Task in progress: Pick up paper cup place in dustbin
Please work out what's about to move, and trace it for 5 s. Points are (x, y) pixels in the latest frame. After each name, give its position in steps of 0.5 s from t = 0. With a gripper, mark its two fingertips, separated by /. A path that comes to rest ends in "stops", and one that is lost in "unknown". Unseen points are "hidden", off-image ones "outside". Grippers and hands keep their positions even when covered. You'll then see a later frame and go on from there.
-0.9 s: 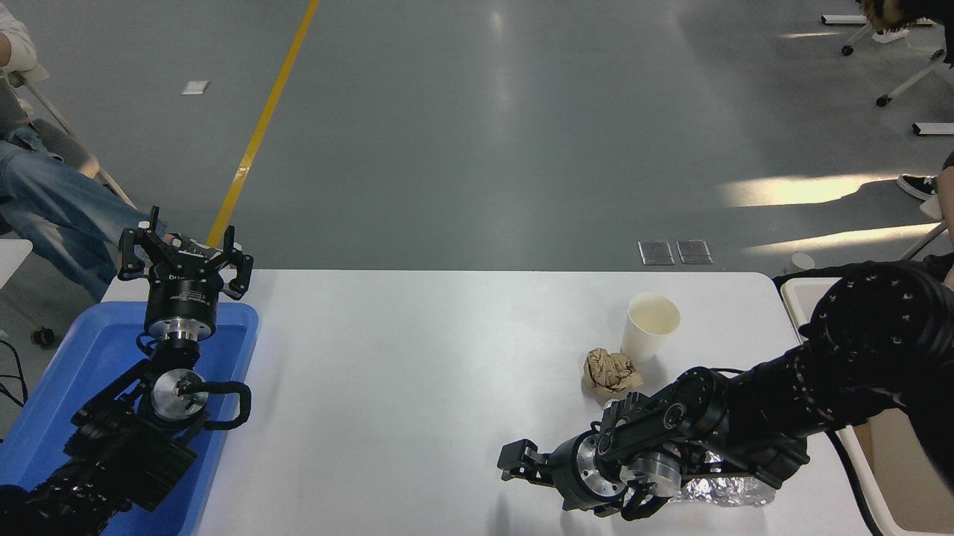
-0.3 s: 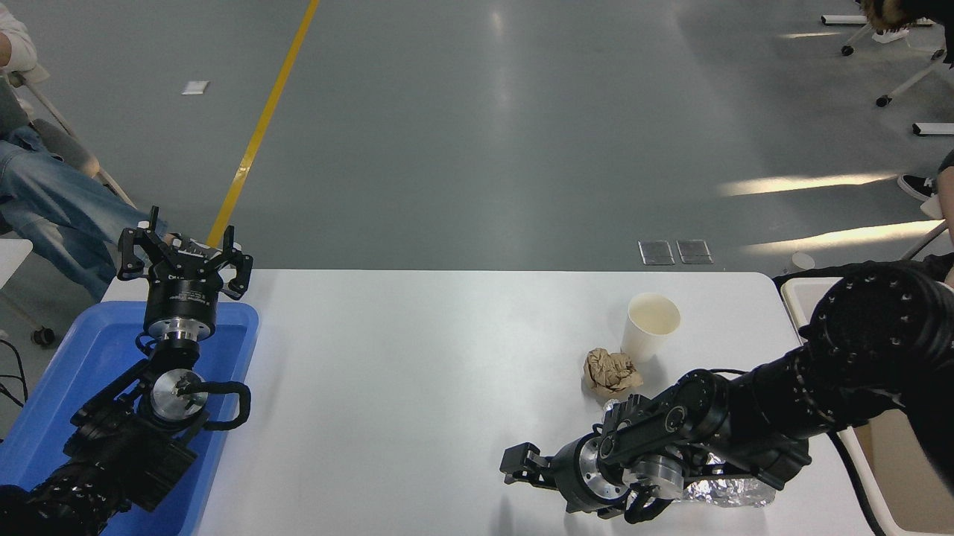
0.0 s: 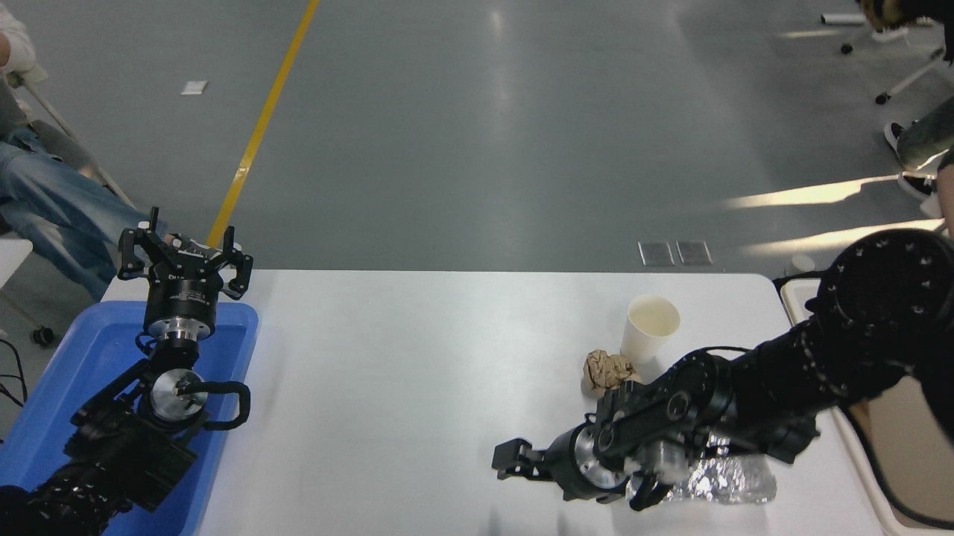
white paper cup: (648, 328) (648, 328) (648, 328) (648, 328) (648, 328) (648, 328) (648, 328) (648, 328) (648, 329) (656, 321) (703, 263)
robot's right gripper: (503, 478)/(564, 499) (546, 322)/(614, 338) (606, 187)/(677, 212) (670, 168)/(743, 192) (710, 268)/(785, 274) (714, 292)/(783, 286) (660, 285)/(720, 286) (653, 314)/(697, 316) (673, 326)/(673, 326) (673, 323)/(673, 323) (731, 256)/(731, 256)

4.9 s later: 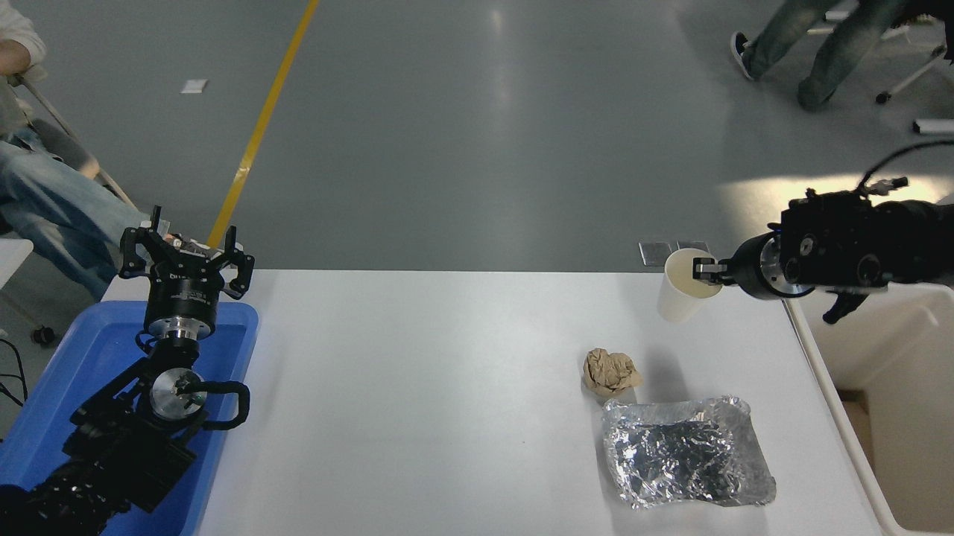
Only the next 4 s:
white paper cup: (687, 286) (766, 176) (819, 176) (917, 217) (942, 310) (897, 373) (888, 386) hidden hidden
robot's right gripper: (712, 280)/(712, 280) (799, 167)/(799, 167) (847, 162)/(847, 162) outside outside (931, 389)/(931, 389) (897, 380)/(949, 430) (918, 306)/outside (805, 212)/(867, 242)

